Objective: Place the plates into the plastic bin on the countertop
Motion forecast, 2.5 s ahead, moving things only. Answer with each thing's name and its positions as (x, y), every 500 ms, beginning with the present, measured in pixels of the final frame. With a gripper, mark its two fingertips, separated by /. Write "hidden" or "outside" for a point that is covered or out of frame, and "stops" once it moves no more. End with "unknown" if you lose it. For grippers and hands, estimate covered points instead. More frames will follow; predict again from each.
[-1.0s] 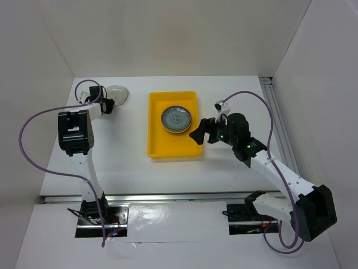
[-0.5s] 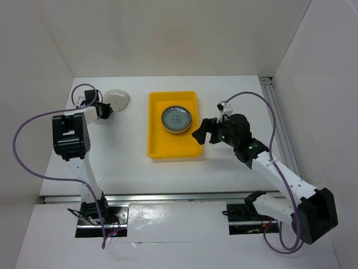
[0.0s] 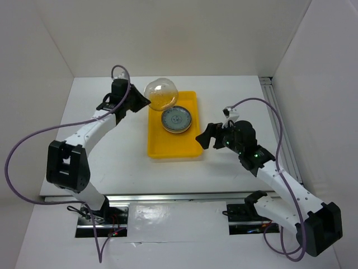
clear plastic plate: (161, 94) (175, 99) (176, 112) (176, 116) stops
robot's left gripper: (149, 102)/(149, 102) (162, 105)/(162, 105) (164, 108)/(164, 108) (159, 110)/(171, 109) (147, 101)/(165, 101) (103, 139)/(124, 138)
robot's right gripper: (196, 137)/(212, 134) (199, 138)/(214, 135) (199, 139)/(215, 135) (199, 140)/(214, 136) (201, 140)/(217, 137) (222, 129)/(241, 128)

